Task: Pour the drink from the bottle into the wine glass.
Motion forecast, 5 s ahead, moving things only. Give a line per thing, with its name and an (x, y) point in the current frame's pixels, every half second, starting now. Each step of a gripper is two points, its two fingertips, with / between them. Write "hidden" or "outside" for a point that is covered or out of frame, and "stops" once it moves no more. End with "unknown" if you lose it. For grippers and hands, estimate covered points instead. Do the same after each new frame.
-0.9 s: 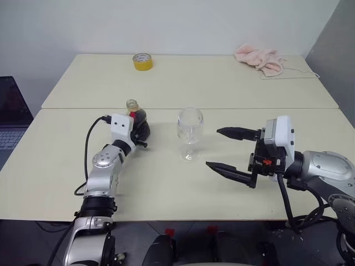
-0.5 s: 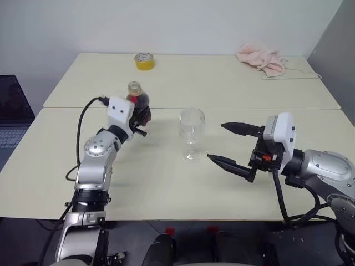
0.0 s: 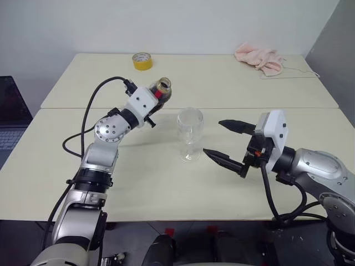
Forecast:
plastic bottle of dark drink: (156, 98) (164, 92) (167, 89) (170, 85) (172, 83) (170, 84) (170, 83) (170, 81) stops
left gripper: (164, 103)/(149, 93) (167, 91)/(154, 87) (171, 80)/(159, 91) (176, 75)/(165, 91) (179, 73)/(168, 91) (177, 75)/(167, 92) (177, 73)/(167, 91) (178, 72)/(168, 89) stops
right gripper: (219, 122)/(203, 150) (217, 121)/(201, 148) (216, 118)/(200, 143) (213, 118)/(197, 145) (212, 118)/(197, 145) (212, 118)/(197, 145) (212, 118)/(197, 146) stops

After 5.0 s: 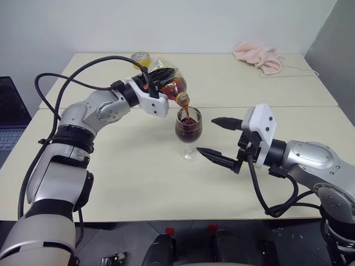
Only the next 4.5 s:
plastic bottle of dark drink: (168, 79) (169, 83) (163, 85) (143, 101) (137, 115) stops
left gripper: (176, 70)/(166, 88) (175, 73)/(164, 89) (166, 88)/(154, 75) (153, 105)/(136, 99) (146, 114)/(129, 112) (143, 115)/(126, 113) (145, 117)/(123, 114) (145, 124)/(120, 120) (142, 137)/(118, 132) (144, 144)/(121, 139)
right gripper: (211, 121)/(196, 149) (211, 121)/(196, 149) (209, 119)/(194, 148) (205, 124)/(193, 155) (205, 125)/(193, 156) (208, 122)/(195, 152) (209, 120)/(196, 149) (213, 124)/(199, 152) (227, 136)/(210, 155) (236, 143)/(217, 154)

